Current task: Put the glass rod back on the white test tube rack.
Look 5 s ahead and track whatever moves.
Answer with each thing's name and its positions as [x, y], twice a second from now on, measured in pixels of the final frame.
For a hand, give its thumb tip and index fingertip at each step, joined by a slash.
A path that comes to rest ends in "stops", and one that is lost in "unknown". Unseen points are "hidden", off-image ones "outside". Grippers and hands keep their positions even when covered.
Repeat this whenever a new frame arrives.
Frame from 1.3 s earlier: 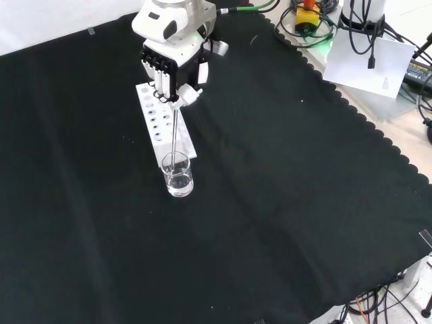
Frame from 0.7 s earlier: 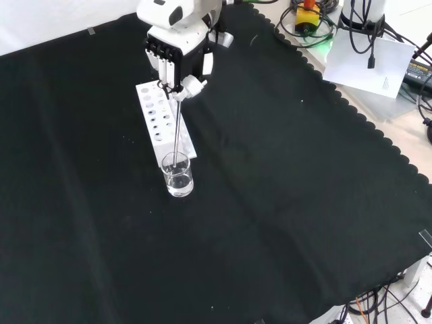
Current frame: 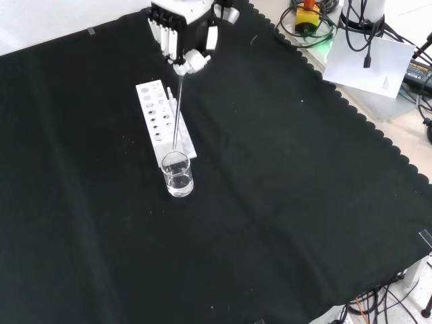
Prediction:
glass rod: [178, 108] [165, 72] [165, 67] [172, 76] [172, 81] [173, 85] [173, 87] [173, 91] [173, 95] [167, 102] [164, 107]
white robot hand: [178, 70]/[180, 63] [163, 34]/[163, 27] [164, 31]/[164, 24] [171, 40]/[172, 33] [171, 45]/[171, 38] [171, 50]/[171, 43] [171, 52]/[171, 46] [171, 57]/[171, 51] [171, 62]/[170, 56] [162, 74]/[161, 69] [157, 80]/[153, 78]

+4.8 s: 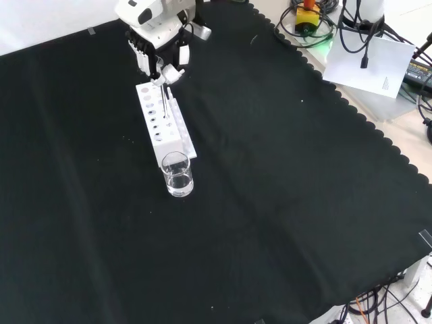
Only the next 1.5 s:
white robot hand: [157, 82]/[155, 76] [156, 77]/[149, 79] [155, 73]/[143, 83] [154, 69]/[138, 85]

